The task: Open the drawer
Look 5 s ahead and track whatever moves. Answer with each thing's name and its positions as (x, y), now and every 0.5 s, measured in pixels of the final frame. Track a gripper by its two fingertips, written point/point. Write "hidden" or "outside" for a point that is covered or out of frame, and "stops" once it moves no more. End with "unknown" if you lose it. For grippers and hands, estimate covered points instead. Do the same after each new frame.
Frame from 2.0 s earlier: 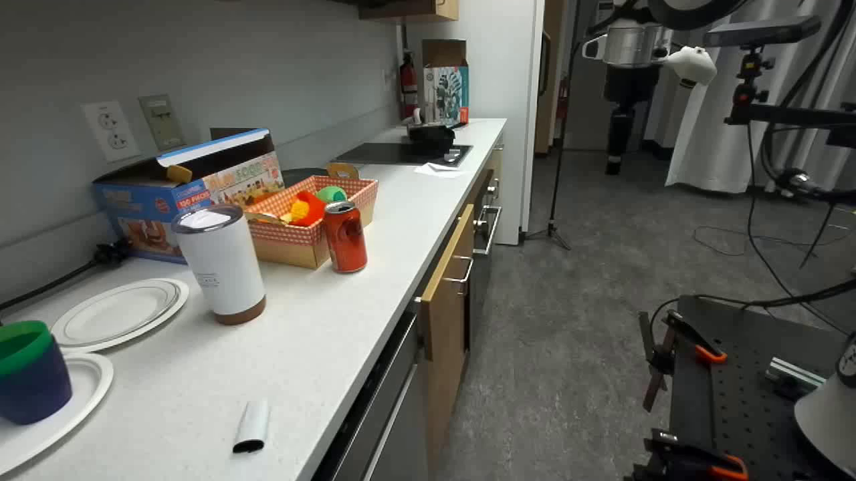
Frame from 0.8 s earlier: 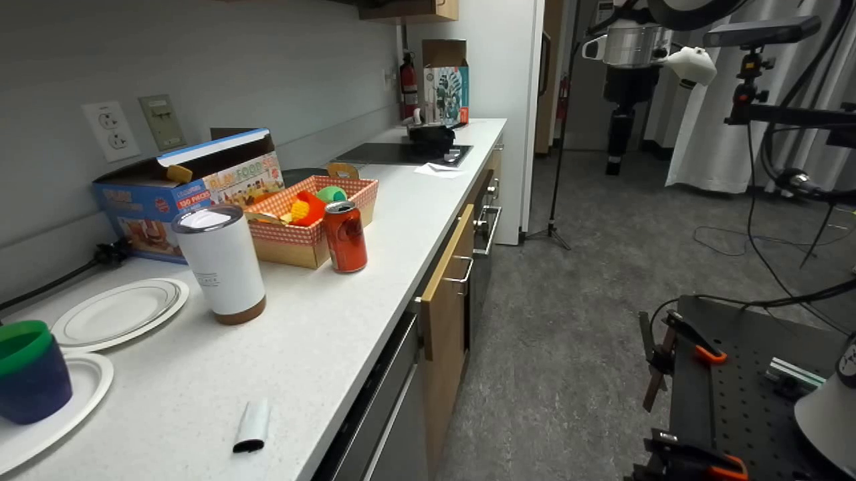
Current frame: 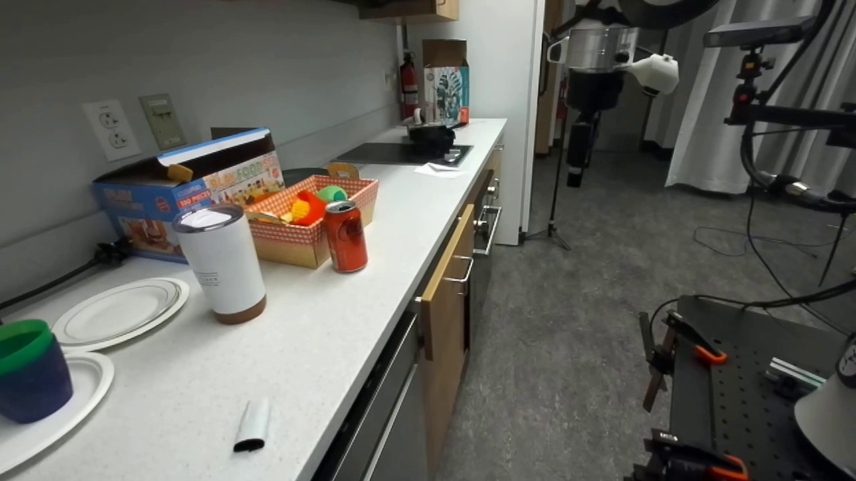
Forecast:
gripper: (583, 165)/(574, 184) (583, 166)/(573, 184) (538, 167)/(514, 181) (511, 207)/(481, 219) (506, 213)/(474, 225) (500, 218)/(464, 224) (493, 230)/(457, 233) (490, 241)/(454, 242) (490, 242)/(453, 240) (495, 246)/(458, 243) (522, 252)/(486, 251)

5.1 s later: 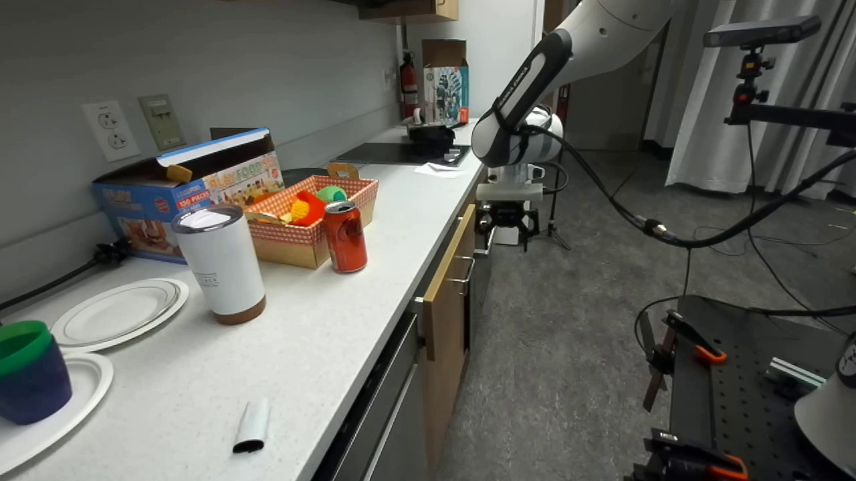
white drawer with wooden front: (445, 278) (445, 278) (445, 278) (445, 278) (445, 278) (445, 278) (447, 280) (452, 283) (469, 288) (493, 291) (510, 293)
gripper: (524, 250)/(489, 248) (526, 224)/(490, 222) (503, 227)/(465, 224) (491, 242)/(452, 240) (482, 251)/(444, 244) (483, 254)/(446, 243) (487, 259)/(451, 248) (499, 262)/(464, 252) (540, 256)/(503, 253) (591, 249)/(552, 252) (625, 247)/(585, 253)

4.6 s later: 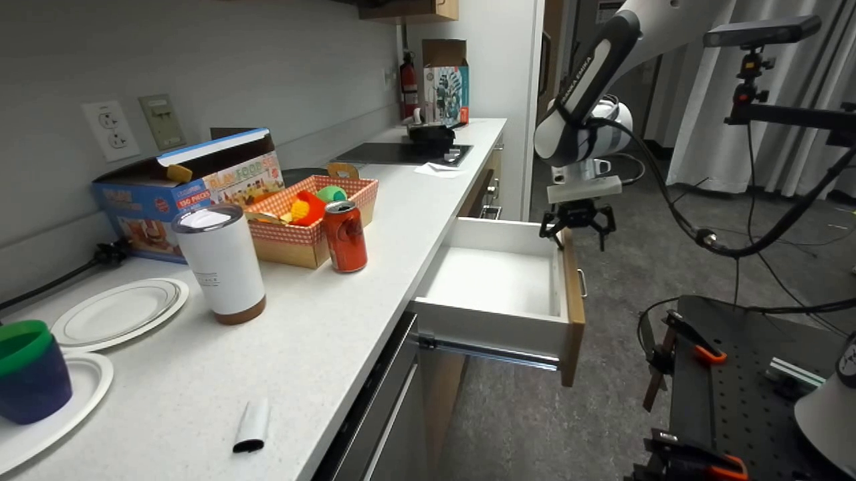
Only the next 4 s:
white drawer with wooden front: (500, 291) (512, 293) stops
gripper: (601, 249)/(562, 253) (626, 244)/(586, 250) (616, 213)/(576, 218) (596, 192)/(554, 194) (588, 194)/(546, 194) (593, 197)/(552, 195) stops

